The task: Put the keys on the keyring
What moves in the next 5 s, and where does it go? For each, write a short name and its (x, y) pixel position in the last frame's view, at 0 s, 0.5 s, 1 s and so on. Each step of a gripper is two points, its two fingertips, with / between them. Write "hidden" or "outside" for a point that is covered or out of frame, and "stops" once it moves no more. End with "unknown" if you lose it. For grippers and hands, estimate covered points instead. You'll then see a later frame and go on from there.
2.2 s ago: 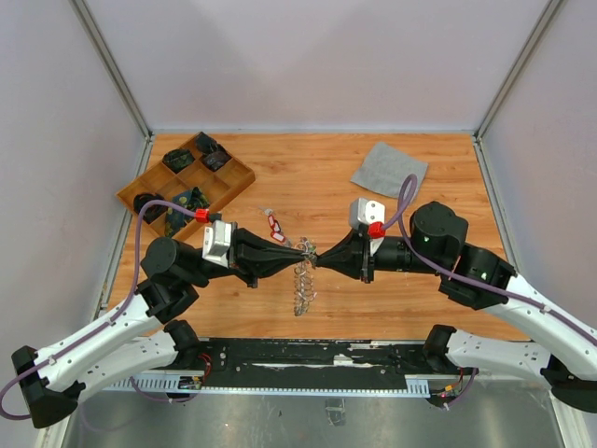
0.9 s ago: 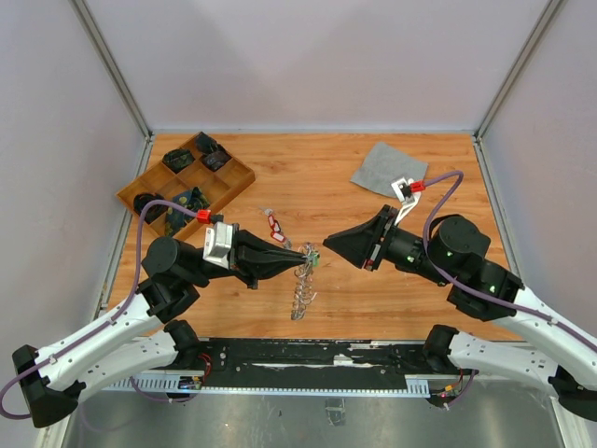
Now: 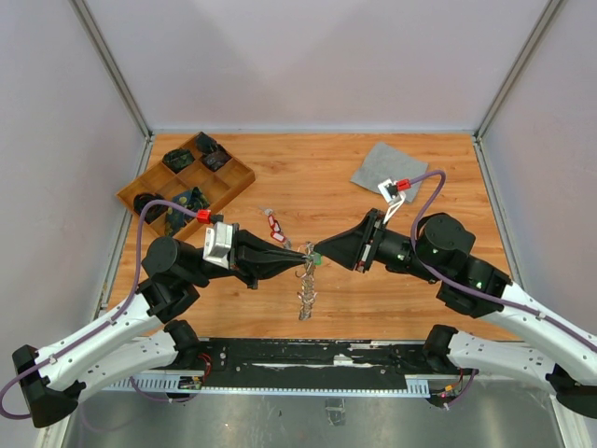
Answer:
large metal keyring with clips: (307, 280) (306, 280) (304, 280) (303, 279) (301, 291) (303, 299) (308, 305) (309, 304) (309, 300) (310, 296) (312, 294)
key with green tag: (317, 259) (315, 259) (314, 259) (317, 258) (323, 273) (317, 276) (317, 281) (323, 282) (329, 281) (327, 278) (324, 276)
robot's left gripper: (305, 258)/(305, 258) (305, 258)/(305, 258) (305, 258)/(305, 258) (305, 260)/(305, 260) (303, 268)/(303, 268) (304, 282)/(304, 282) (307, 282)/(307, 282) (310, 282)/(310, 282) (312, 278)/(312, 278) (314, 275)/(314, 275) (314, 273)/(314, 273)
robot's right gripper: (315, 245)/(317, 243) (313, 245)/(314, 244) (313, 245)/(314, 245) (313, 244)/(313, 244) (321, 248)/(321, 247) (340, 241)/(341, 237) (322, 259)/(324, 256) (319, 265)/(321, 262) stops

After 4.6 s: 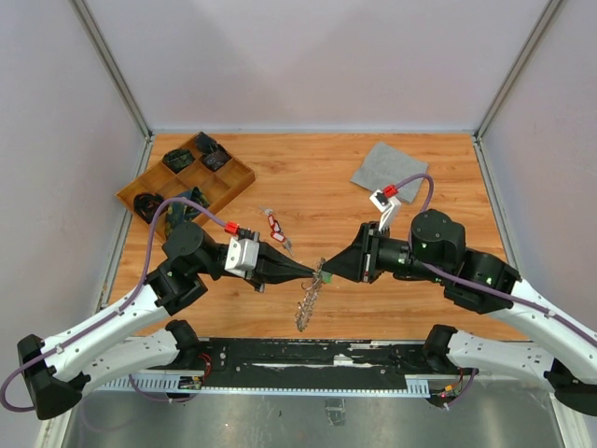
large metal keyring with clips: (311, 295) (312, 294) (312, 294) (312, 295) (314, 296) (311, 289) (306, 278) (311, 268) (321, 276) (328, 284) (332, 285)
key with green tag: (326, 277) (324, 275) (324, 275) (325, 276) (321, 275) (321, 268) (322, 260) hidden hidden hidden hidden
robot's left gripper: (314, 273)/(314, 273) (314, 273)/(314, 273) (314, 273)/(314, 273) (314, 273)/(314, 273) (314, 273)/(314, 273) (312, 272)/(312, 272) (310, 264)/(310, 273) (301, 248)/(303, 259) (305, 244)/(307, 258) (312, 248)/(312, 264) (317, 253)/(317, 269)
robot's right gripper: (323, 265)/(326, 263) (321, 266)/(324, 265) (320, 265)/(323, 263) (316, 264)/(320, 263) (315, 265)/(316, 264) (318, 259)/(318, 259) (315, 250)/(316, 250) (322, 247)/(322, 246) (331, 253)/(331, 253) (331, 263)/(332, 262) (331, 262)/(331, 261)

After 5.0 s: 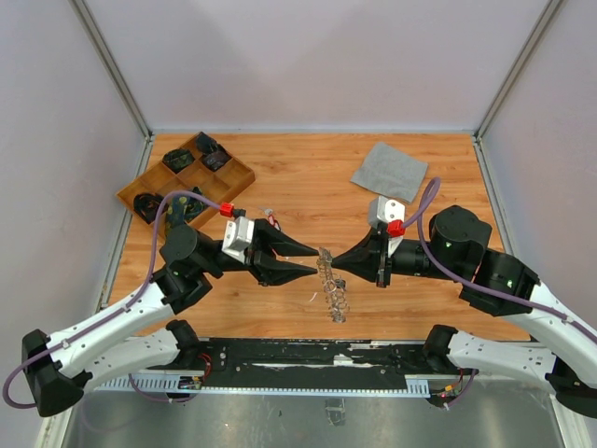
large metal keyring with clips: (332, 285) (323, 287) (320, 283) (323, 286) (323, 284) (320, 281) (315, 275) (311, 275) (310, 278) (316, 277) (318, 277)
key with green tag: hidden (335, 271) (336, 271) (332, 268) (327, 262) (325, 260) (320, 252) (318, 254) (320, 255) (325, 252) (324, 252)
robot's left gripper: (318, 253)/(317, 269) (322, 255)/(321, 269) (324, 257)/(322, 269) (324, 263)/(324, 263) (320, 262)/(320, 262) (317, 259)/(317, 259) (315, 256)/(315, 256) (314, 257)/(314, 257) (314, 257)/(314, 257) (314, 250)/(314, 260) (317, 250)/(317, 259)
robot's right gripper: (331, 262)/(331, 261) (329, 261)/(329, 261) (328, 261)/(328, 261) (327, 262)/(328, 262) (338, 267)/(340, 251) (329, 263)/(330, 253) (324, 261)/(325, 252) (319, 262)/(320, 251) (316, 261)/(316, 259) stops

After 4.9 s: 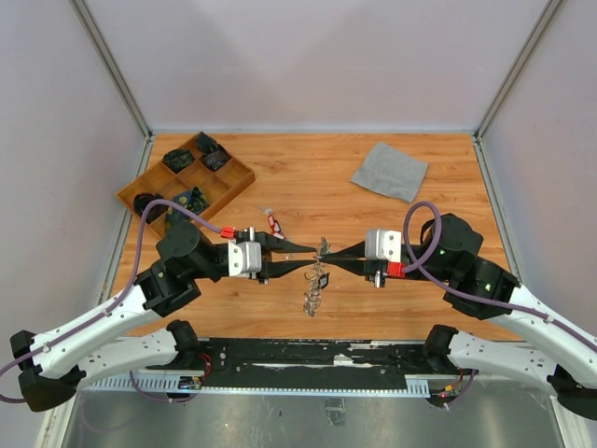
large metal keyring with clips: (317, 277) (321, 277) (317, 278) (311, 274) (295, 259) (282, 255) (268, 248) stops
key with green tag: (325, 252) (322, 249) (325, 254) (320, 255) (297, 238) (275, 237) (256, 233) (258, 231) (261, 230) stops
key with red tag: (282, 241) (282, 241) (282, 241) (282, 241) (282, 241) (282, 241) (282, 241) (283, 245) (285, 249) (287, 255) (287, 258)
robot's left gripper: (316, 250)/(316, 260) (318, 254)/(318, 259) (318, 258)/(318, 258) (315, 254)/(315, 254) (292, 240)/(292, 240) (273, 233)/(273, 233) (258, 223)/(258, 223) stops
robot's right gripper: (320, 258)/(320, 257) (320, 257)/(320, 257) (320, 258)/(320, 255) (329, 250)/(334, 229) (344, 202)/(354, 192) (318, 207)/(330, 199) (284, 219)/(294, 215) (274, 228)/(281, 223) (274, 236)/(279, 231) (288, 251)/(289, 249) (296, 249)/(299, 246)

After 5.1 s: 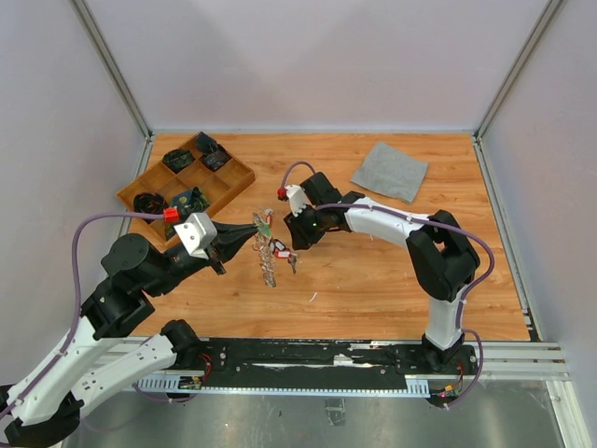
key with red tag: (287, 258) (287, 258) (287, 258) (287, 258) (287, 258) (287, 258) (287, 258) hidden hidden hidden (298, 266)
robot's right gripper: (294, 248)/(299, 243) (285, 261)/(291, 253) (286, 259)/(290, 254) (288, 260)/(291, 256) (289, 258)/(289, 258) (293, 256)/(293, 256) (295, 257)/(301, 249) (284, 264)/(291, 255) (289, 263)/(294, 256) (291, 261)/(293, 258) (293, 259)/(293, 259)

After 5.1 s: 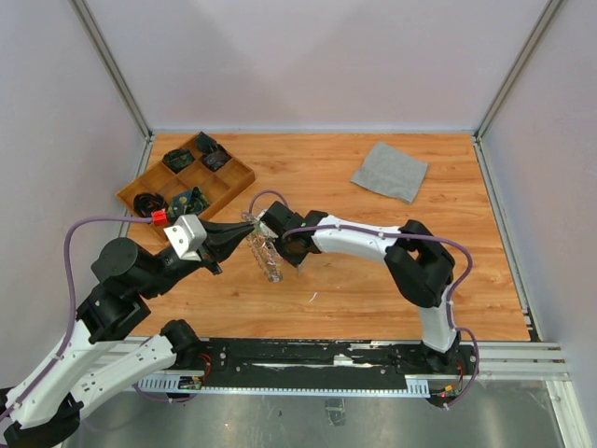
large metal keyring with clips: (263, 247) (265, 247) (276, 247) (289, 247) (291, 244) (295, 243) (301, 245) (300, 244) (296, 243) (291, 243) (288, 246)
key with green tag: (261, 230) (262, 228) (273, 227) (286, 231) (289, 230) (291, 228) (291, 230) (293, 230) (295, 229) (293, 229) (290, 231)
key with red tag: (298, 266) (304, 258) (316, 246) (327, 231) (324, 231) (313, 231) (304, 227) (302, 228) (302, 234) (298, 237) (297, 239)
robot's left gripper: (254, 224)/(254, 224) (255, 225)/(255, 225) (267, 223)/(267, 223) (285, 225)/(285, 225) stops
robot's right gripper: (294, 259)/(294, 259) (297, 253)/(297, 252) (313, 241)/(313, 240) (335, 219)/(335, 219) (327, 224)/(327, 224) (314, 222)/(314, 221) (300, 227)/(300, 227) (300, 224)/(300, 223) (299, 221)/(299, 220) stops

